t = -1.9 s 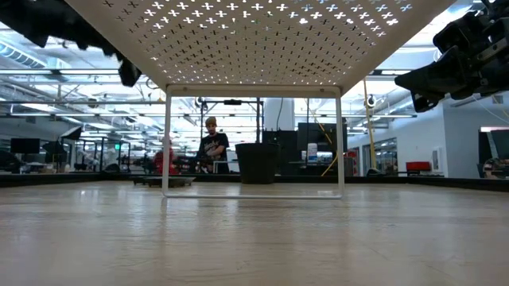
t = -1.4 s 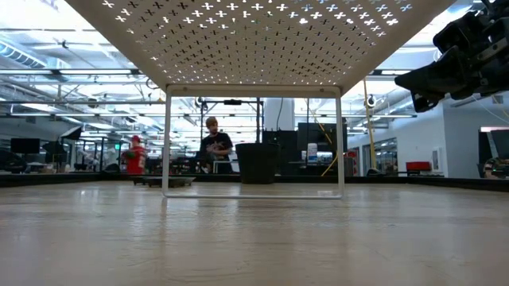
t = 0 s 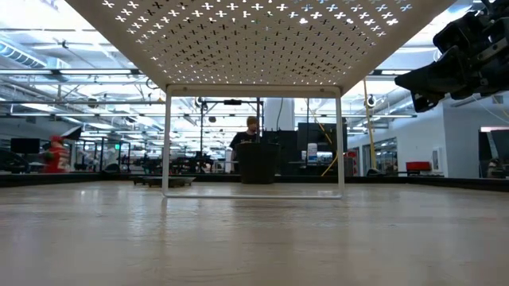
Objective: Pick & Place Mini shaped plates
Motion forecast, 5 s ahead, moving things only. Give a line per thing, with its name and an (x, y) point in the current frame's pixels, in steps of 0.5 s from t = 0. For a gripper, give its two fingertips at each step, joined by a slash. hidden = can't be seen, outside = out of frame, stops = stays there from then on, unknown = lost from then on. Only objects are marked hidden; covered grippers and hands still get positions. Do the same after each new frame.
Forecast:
robot's left gripper: (191, 7)/outside outside (245, 24)/(243, 20) (235, 49)/(233, 45) (226, 4)/outside (227, 9)/outside (223, 21)/(215, 10) (182, 19)/(178, 12) (159, 56)/(159, 52) (156, 64)/(155, 59) (168, 51)/(165, 45)

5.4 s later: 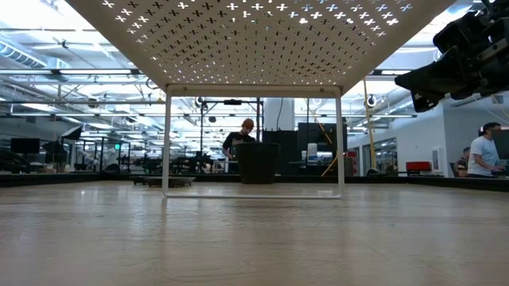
small black plate: (166, 182) (166, 182) (166, 182) (166, 182) (166, 182) (166, 182) (166, 182) (166, 182) (166, 182) (166, 181) (171, 153)
robot's left gripper: (184, 25)/(178, 21) (209, 16)/(194, 8) (216, 41)/(203, 32) (181, 94)/(181, 93) (158, 162)/(162, 159) (155, 167)/(162, 165) (159, 164)/(166, 162) (151, 178)/(159, 177) (151, 179)/(159, 178) (155, 178)/(158, 177) (164, 160)/(164, 160)

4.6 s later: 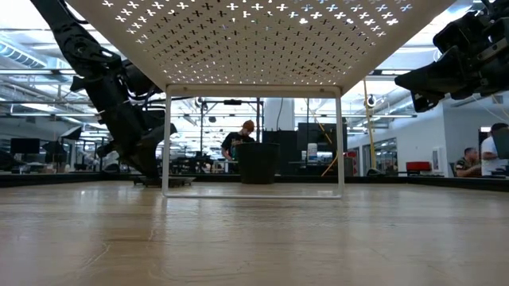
small black plate: (165, 181) (173, 146) hidden hidden hidden hidden hidden hidden hidden hidden hidden
robot's left gripper: (157, 177)/(157, 177) (168, 149)/(168, 149) (176, 61)/(176, 61) outside outside outside outside outside (203, 23)/(202, 21) (213, 52)/(212, 50) (212, 42)/(210, 40)

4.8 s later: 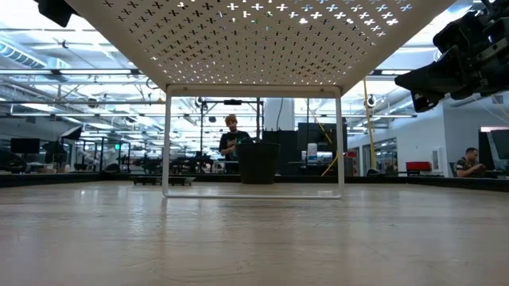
robot's left gripper: (212, 42)/(210, 40) (210, 34)/(207, 31) (214, 24)/(211, 21) (220, 34)/(218, 32) (239, 40)/(237, 38) (236, 38)/(234, 35) (234, 24)/(231, 21) (234, 8)/(231, 5) (213, 7)/(210, 3) outside (169, 42)/(159, 8)

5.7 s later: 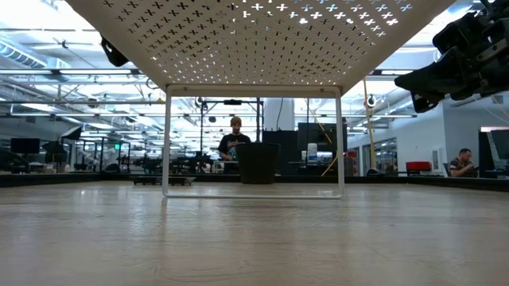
small black plate: hidden hidden hidden (243, 162) (246, 176) (248, 187) stops
robot's left gripper: (165, 46)/(159, 24) (166, 42)/(160, 19) (175, 57)/(170, 35) (174, 52)/(168, 30) outside (203, 79)/(205, 73) (204, 123)/(204, 124) (201, 144)/(199, 144) (213, 163)/(208, 164) (218, 160)/(211, 163) (194, 81)/(194, 80)

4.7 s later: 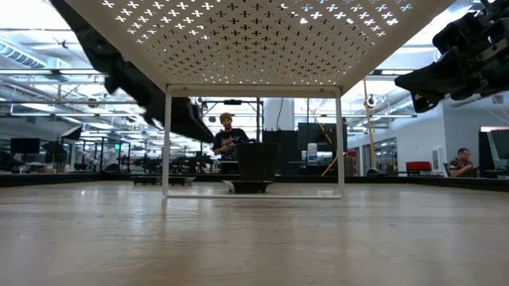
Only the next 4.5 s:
small black plate: (248, 187) (248, 187) (248, 187) (248, 187) (248, 187) (248, 187) (248, 186) (253, 180) (264, 176) (277, 187)
robot's left gripper: (215, 141)/(212, 141) (178, 40)/(178, 40) (164, 20)/(163, 19) (164, 21)/(163, 19) (165, 12)/(164, 11) (162, 5)/(161, 2) stops
robot's right gripper: (400, 86)/(400, 86) (400, 86)/(400, 86) (398, 50)/(398, 50) (386, 38)/(385, 40) (314, 109)/(320, 120) (284, 154)/(290, 164) (267, 170)/(273, 178) (274, 181)/(278, 185) (276, 180)/(276, 180) (286, 147)/(286, 147)

